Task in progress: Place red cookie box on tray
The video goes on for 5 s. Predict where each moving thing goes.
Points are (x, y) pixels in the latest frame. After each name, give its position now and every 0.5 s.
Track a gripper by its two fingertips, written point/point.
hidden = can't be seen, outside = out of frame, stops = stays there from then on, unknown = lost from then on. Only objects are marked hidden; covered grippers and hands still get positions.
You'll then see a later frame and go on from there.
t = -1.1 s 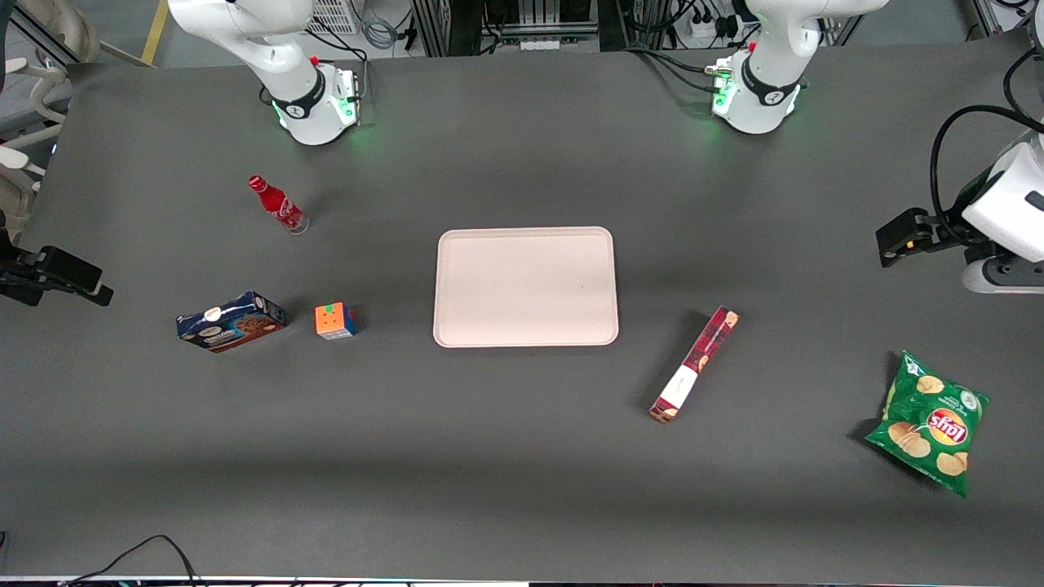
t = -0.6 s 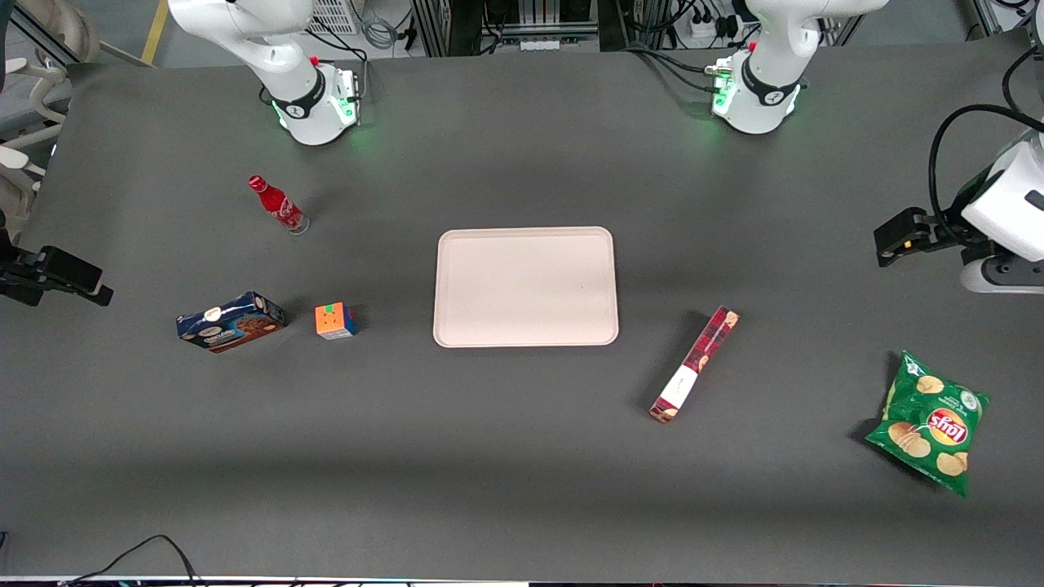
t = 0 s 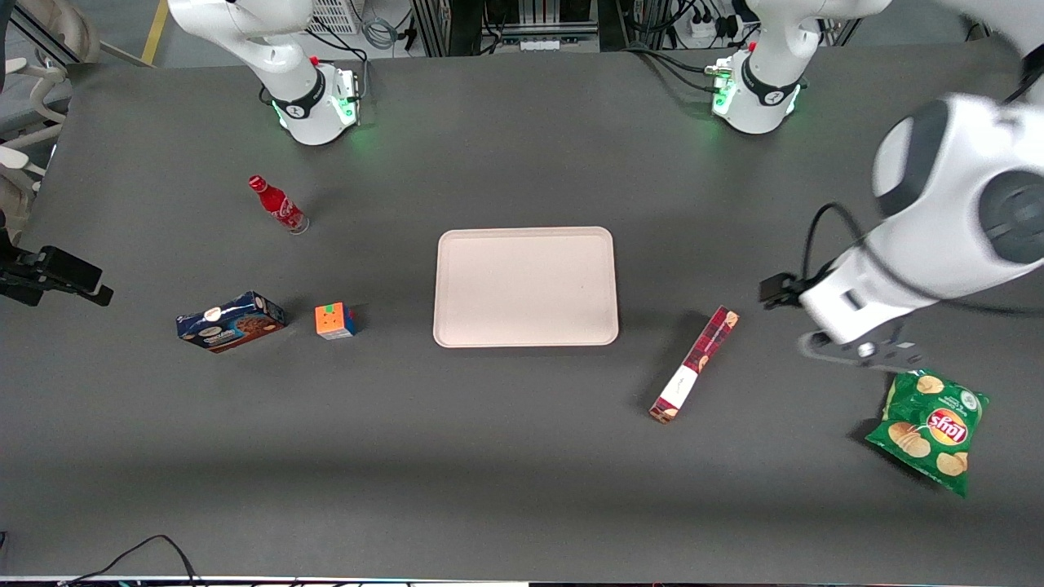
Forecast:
red cookie box: (695, 364) (695, 364) (695, 364) (695, 364) (695, 364) (695, 366) (713, 350) (735, 327) (652, 285) (609, 295) (602, 284)
gripper: (772, 303)/(834, 312) (726, 336)/(778, 359) (684, 348)/(728, 372) (674, 354)/(716, 376) (674, 357)/(716, 379) (688, 367)/(704, 375) (704, 371)/(712, 375) (727, 333)/(735, 335) (645, 290)/(653, 290) (600, 294)/(607, 295) (593, 283)/(599, 283)

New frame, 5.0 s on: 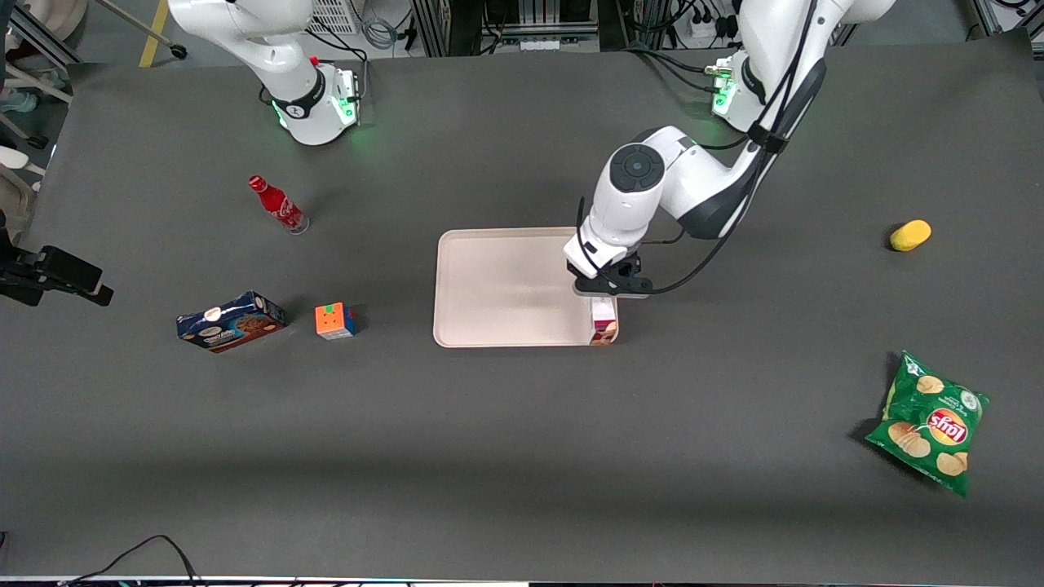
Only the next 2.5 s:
gripper: (593, 283)/(600, 284) (589, 285)/(595, 285) (587, 286)/(595, 286) (576, 293)/(613, 293) (658, 330)/(711, 325) (806, 305)/(871, 302)

